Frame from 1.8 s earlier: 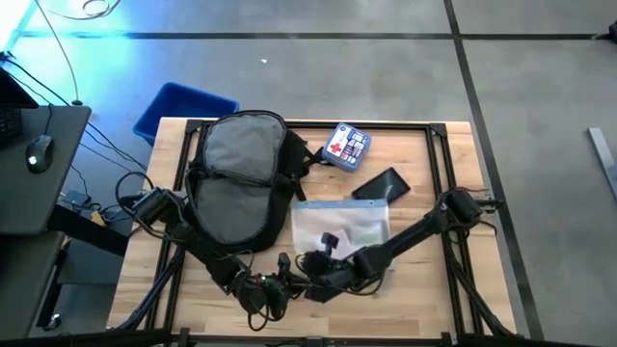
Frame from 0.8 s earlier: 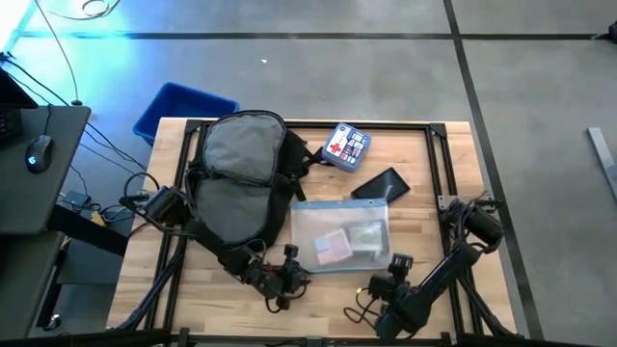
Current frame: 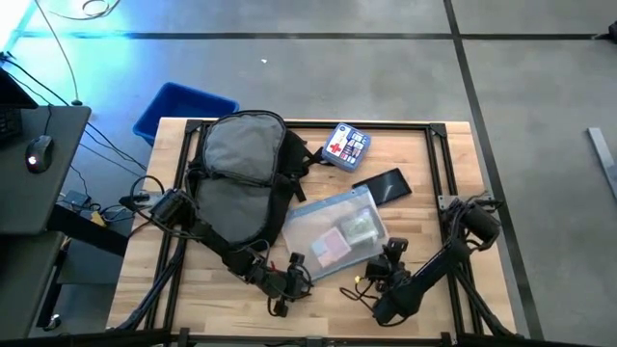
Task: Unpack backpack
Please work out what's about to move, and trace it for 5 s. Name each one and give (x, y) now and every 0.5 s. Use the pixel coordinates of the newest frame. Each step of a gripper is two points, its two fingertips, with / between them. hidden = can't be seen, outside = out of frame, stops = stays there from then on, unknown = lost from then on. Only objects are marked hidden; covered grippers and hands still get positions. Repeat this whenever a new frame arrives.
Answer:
translucent zipper pouch with blue trim: (335, 233) (334, 232) (356, 248) (345, 248) (346, 247) (347, 244) (349, 241) (351, 242) (350, 244) (348, 246) (347, 249)
small lavender packet: (359, 228) (355, 228) (365, 262) (349, 260) (349, 260) (352, 257) stops
small pale green packet: (358, 227) (354, 227) (368, 261) (352, 260) (352, 260) (355, 257) stops
dark grey calculator: (358, 229) (354, 228) (364, 263) (349, 261) (349, 261) (352, 258) (354, 255) (355, 256) (355, 258) stops
robot's left gripper: (314, 287)/(312, 293) (313, 280)/(311, 286) (307, 233)/(309, 238) (302, 279)/(301, 285) (304, 287)/(302, 293) (314, 288)/(313, 294) (317, 290)/(316, 296) (319, 289)/(318, 295) (324, 279)/(324, 286) (323, 285)/(322, 291) (320, 284)/(319, 290)
robot's right gripper: (381, 253)/(383, 245) (375, 252)/(376, 251) (343, 297)/(344, 294) (315, 294)/(314, 276) (335, 315)/(328, 300) (321, 289)/(321, 278) (325, 281)/(325, 280) (336, 281)/(336, 281) (334, 281)/(334, 281) (331, 284)/(331, 284) (329, 286)/(329, 286)

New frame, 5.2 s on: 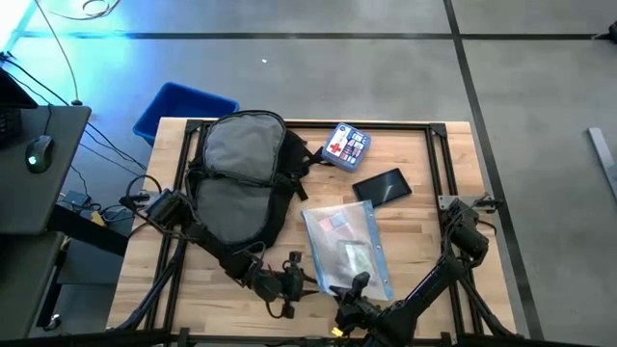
small lavender packet: (355, 260) (355, 260) (355, 260) (355, 260) (355, 260) (357, 263) (363, 263) (369, 258) stops
small pale green packet: (358, 258) (358, 258) (358, 258) (358, 258) (358, 258) (360, 261) (366, 261) (371, 255) stops
dark grey calculator: (354, 262) (354, 262) (354, 262) (354, 262) (354, 262) (356, 264) (363, 264) (369, 258) stops
robot's left gripper: (319, 285)/(318, 292) (315, 288)/(314, 295) (319, 282)/(318, 291) (321, 288)/(320, 297) (323, 288)/(321, 296) (321, 283)/(321, 283) (291, 239)/(291, 239) (268, 261)/(268, 261) (291, 294)/(291, 295) (312, 271)/(311, 277) (315, 271)/(312, 278)
robot's right gripper: (329, 287)/(329, 287) (329, 287)/(329, 287) (329, 287)/(329, 287) (329, 288)/(329, 288) (329, 288)/(329, 288) (329, 290)/(329, 290) (350, 317)/(350, 317) (383, 285)/(383, 285) (388, 283)/(389, 280) (385, 291)/(390, 278) (376, 306)/(382, 291)

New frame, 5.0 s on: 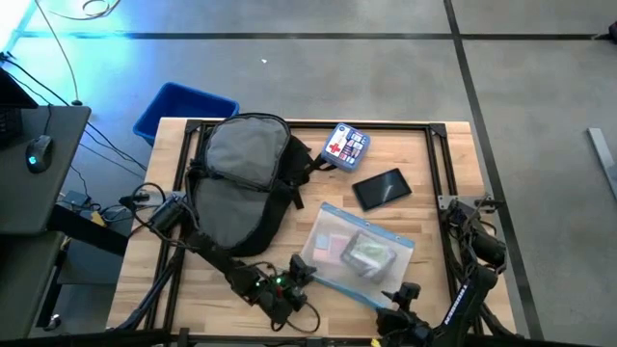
translucent zipper pouch with blue trim: (356, 254) (357, 251) (358, 249) (359, 247) (361, 249) (361, 249) (362, 248) (362, 246) (362, 245) (363, 243) (364, 240)
small lavender packet: (369, 257) (369, 256) (370, 254) (370, 252) (374, 249) (374, 246) (375, 245) (375, 245) (375, 244) (376, 242) (377, 238)
small pale green packet: (370, 254) (370, 252) (371, 250) (372, 249) (375, 246) (374, 241) (375, 240) (376, 240) (376, 239) (377, 237) (378, 234)
dark grey calculator: (368, 257) (368, 256) (369, 254) (370, 253) (373, 250) (373, 246) (374, 245) (374, 245) (375, 244) (375, 242) (376, 238)
robot's left gripper: (315, 271)/(312, 278) (317, 256)/(315, 263) (319, 247)/(319, 249) (321, 240)/(321, 241) (327, 277)/(327, 277) (330, 295)/(329, 296) (340, 269)/(338, 276) (341, 257)/(341, 258) (342, 285)/(342, 285) (340, 289)/(339, 291) (343, 244)/(342, 254)
robot's right gripper: (376, 306)/(382, 291) (347, 319)/(350, 303) (340, 308)/(342, 293) (347, 307)/(350, 293) (371, 281)/(377, 269) (376, 293)/(381, 280) (366, 308)/(370, 294) (355, 304)/(359, 290) (361, 279)/(366, 267) (367, 277)/(374, 266) (368, 278)/(374, 268)

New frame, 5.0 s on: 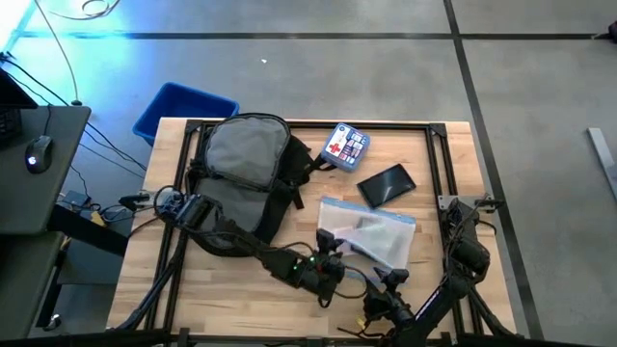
translucent zipper pouch with blue trim: (364, 240) (365, 237) (365, 237) (362, 245) (357, 252) (348, 257) (343, 257) (331, 254) (325, 253) (323, 252) (324, 246)
small lavender packet: (377, 238) (378, 237) (378, 238) (375, 243) (371, 248) (361, 248) (354, 246) (341, 243) (338, 243) (341, 251) (353, 256)
small pale green packet: (378, 234) (380, 233) (379, 234) (376, 240) (371, 244) (360, 244) (352, 242) (339, 239) stops
dark grey calculator: (376, 238) (377, 237) (377, 238) (374, 243) (370, 248) (361, 248) (354, 246) (342, 241) stops
robot's left gripper: (343, 244)/(342, 254) (341, 244)/(341, 254) (340, 253)/(340, 254) (337, 267)/(337, 267) (341, 271)/(341, 271) (337, 290)/(337, 290) (337, 289)/(337, 289) (337, 289)/(337, 289) (335, 290)/(335, 290) (327, 270)/(327, 270) (327, 266)/(327, 266)
robot's right gripper: (368, 278)/(374, 268) (368, 280)/(375, 269) (366, 286)/(372, 274) (365, 287)/(372, 275) (366, 299)/(371, 286) (377, 282)/(382, 271) (369, 274)/(377, 262) (357, 258)/(365, 247) (348, 241)/(352, 235) (358, 259)/(358, 259) (372, 249)/(372, 249)

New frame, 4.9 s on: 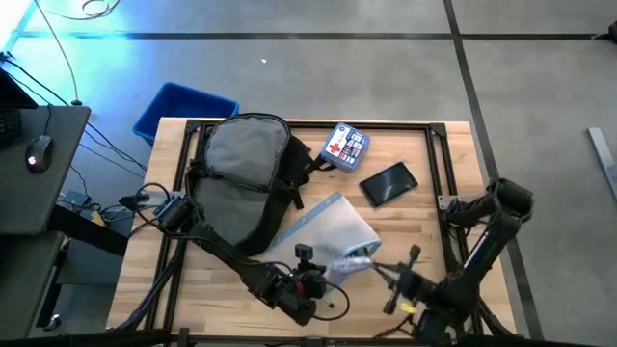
small lavender packet: (353, 264) (352, 225) (351, 186) (354, 180) stops
small pale green packet: (335, 241) (336, 241) (336, 242) (335, 242) (335, 242) (333, 246) (333, 272) (362, 295) (362, 295) hidden hidden
robot's left gripper: (327, 266)/(327, 266) (326, 269)/(326, 269) (326, 273)/(326, 273) (322, 271)/(322, 271) (322, 269)/(322, 269) (321, 272)/(321, 272) (320, 266)/(320, 266) (316, 266)/(316, 266) (312, 270)/(312, 270) stops
robot's right gripper: (370, 262)/(370, 262) (388, 189)/(388, 189) (363, 187)/(368, 183) (351, 241)/(357, 229) (326, 289)/(327, 278) (316, 274)/(316, 263) (336, 282)/(336, 282) (366, 228)/(366, 228) (354, 283)/(354, 280) (355, 306)/(359, 288) (361, 288)/(361, 286)

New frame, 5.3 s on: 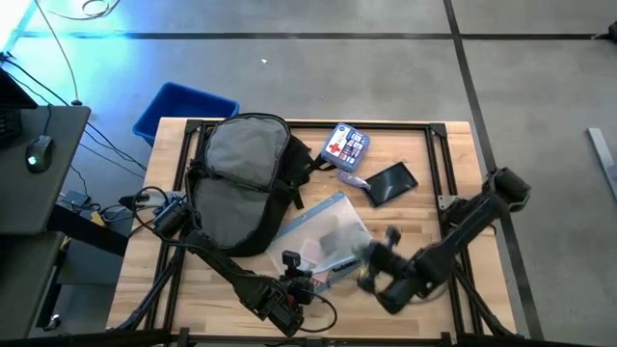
translucent zipper pouch with blue trim: (322, 244) (322, 244) (322, 244) (322, 244) (322, 244) (321, 240) (320, 237) (321, 242) (317, 233) stops
small pale green packet: (361, 251) (350, 209) (342, 179) (343, 180) (343, 181) (341, 180) (338, 179) (337, 181) (326, 173) (321, 169) (322, 169)
dark grey calculator: (346, 246) (346, 246) (346, 246) (346, 246) (346, 246) (343, 238) (339, 235) (347, 267) (355, 238) (359, 220) (362, 224)
robot's right gripper: (354, 249)/(355, 247) (348, 176)/(354, 171) (341, 200)/(350, 188) (345, 297)/(346, 283) (333, 269)/(335, 257) (340, 249)/(343, 238) (346, 242)/(347, 240) (357, 289)/(358, 287) (359, 248)/(360, 246) (372, 265)/(373, 263) (370, 211)/(371, 209)

